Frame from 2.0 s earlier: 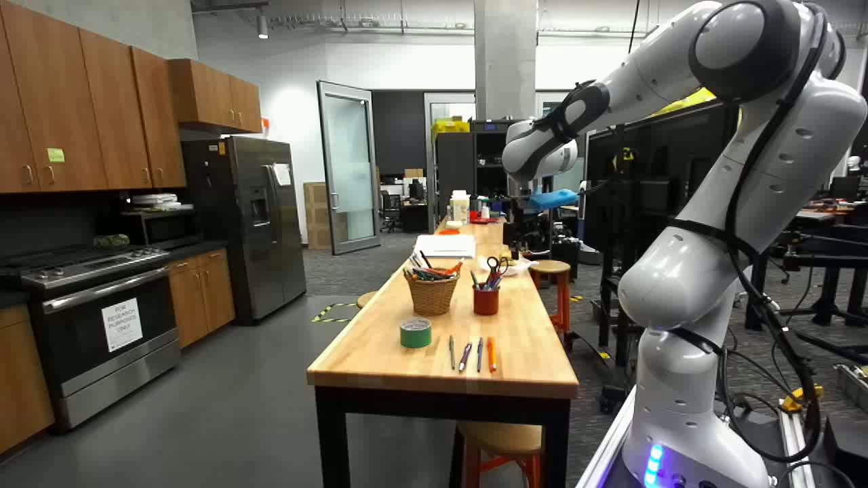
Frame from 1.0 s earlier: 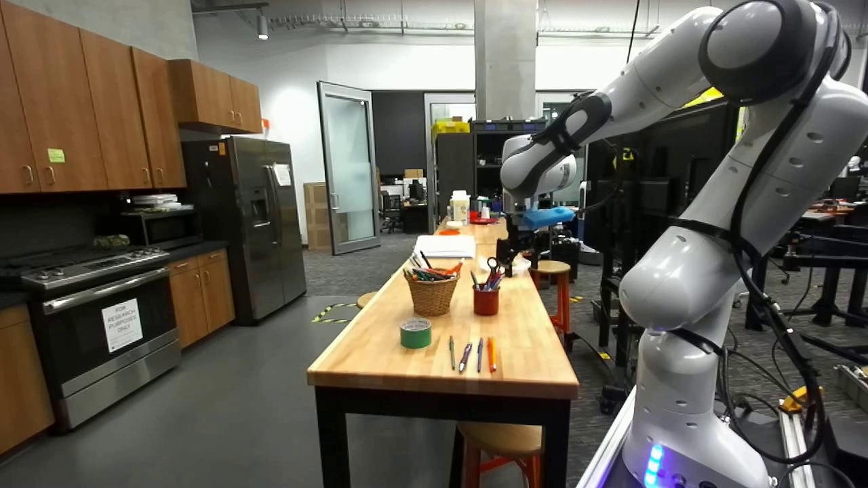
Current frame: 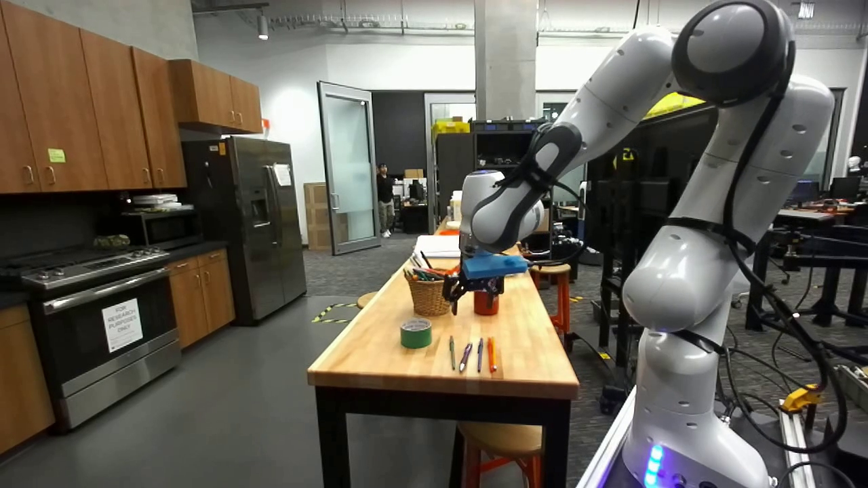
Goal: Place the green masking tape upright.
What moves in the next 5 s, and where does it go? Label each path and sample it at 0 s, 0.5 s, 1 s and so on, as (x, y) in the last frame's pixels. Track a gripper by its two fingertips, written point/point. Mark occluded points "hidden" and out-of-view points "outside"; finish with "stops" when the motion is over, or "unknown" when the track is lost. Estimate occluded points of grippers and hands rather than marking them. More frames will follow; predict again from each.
green masking tape roll: (415, 332) (415, 332) (415, 332) (415, 332) (415, 332) (414, 332) (408, 332) (409, 322) (417, 316) (423, 313) (421, 309)
gripper: (487, 309)/(455, 314) (468, 330)/(434, 335) (455, 327)/(421, 330) (451, 320)/(419, 324) (447, 322)/(416, 324) (438, 328)/(421, 330) (424, 329)/(422, 329) (425, 316)/(423, 316) (432, 307)/(430, 307) (435, 300)/(434, 301) (431, 293)/(430, 294)

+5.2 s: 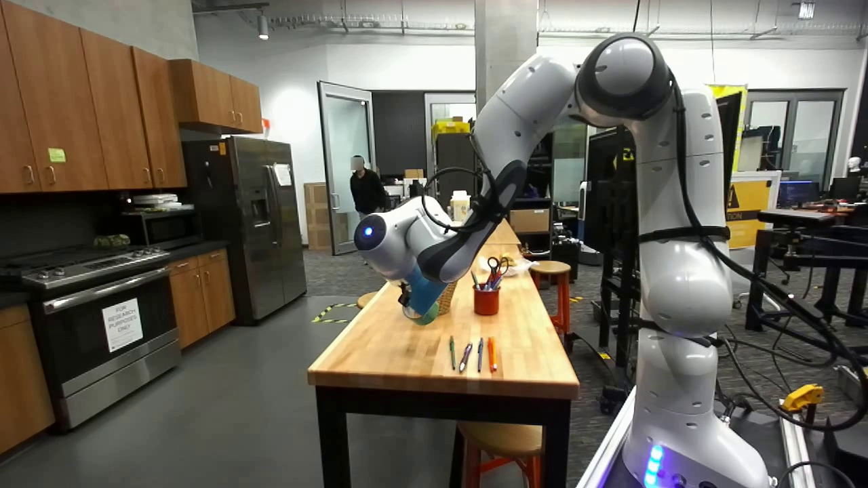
green masking tape roll: (420, 308) (424, 314) (427, 319) (429, 322) (430, 324) (431, 326) (433, 327) (437, 327) stops
gripper: (429, 293)/(428, 295) (429, 300)/(428, 302) (430, 304)/(429, 306) (429, 303)/(428, 305) (433, 304)/(428, 316) (433, 305)/(423, 333) (428, 309)/(414, 340) (422, 308)/(401, 335) (421, 301)/(393, 320) (432, 304)/(410, 316) (439, 308)/(434, 310)

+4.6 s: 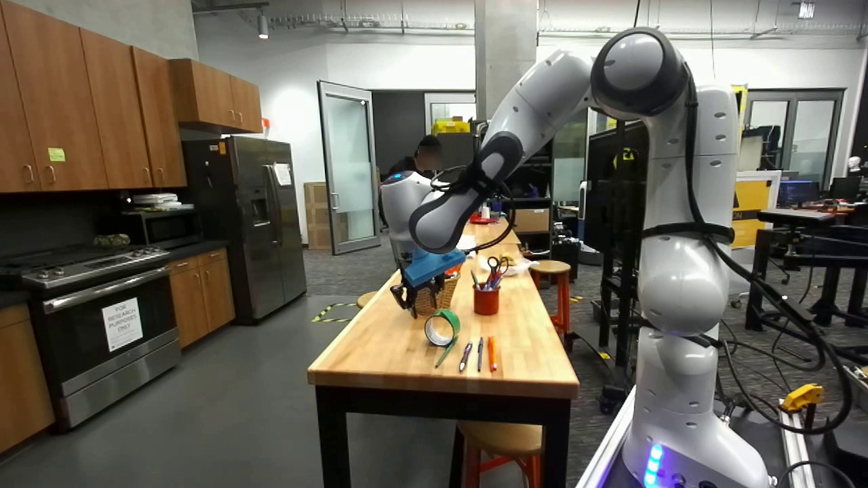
gripper: (434, 307)/(415, 317) (440, 306)/(439, 307) (459, 299)/(458, 299) (476, 316)/(476, 316) (476, 334)/(476, 334) (473, 341)/(473, 341) (458, 335)/(458, 335) (446, 331)/(446, 331) (435, 331)/(435, 331) (426, 330)/(426, 330) (437, 331)/(437, 331)

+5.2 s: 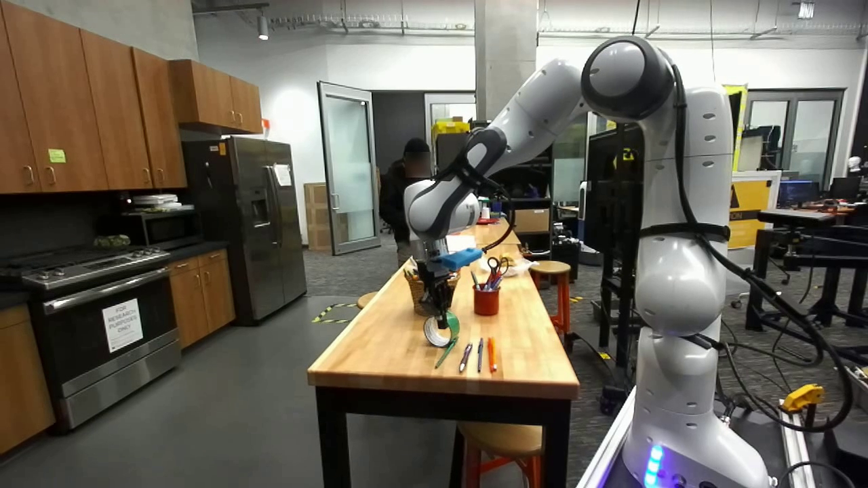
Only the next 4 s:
green masking tape roll: (441, 328) (450, 325) (449, 324) (446, 324) (446, 324) (448, 324) (451, 323) (454, 322) (457, 320)
gripper: (444, 328)/(443, 328) (462, 324)/(462, 324) (462, 321)/(461, 321) (454, 322)/(454, 322) (456, 322)/(455, 322) (460, 322)/(460, 322) (463, 315)/(463, 315) (462, 309)/(461, 309) (450, 300)/(450, 300)

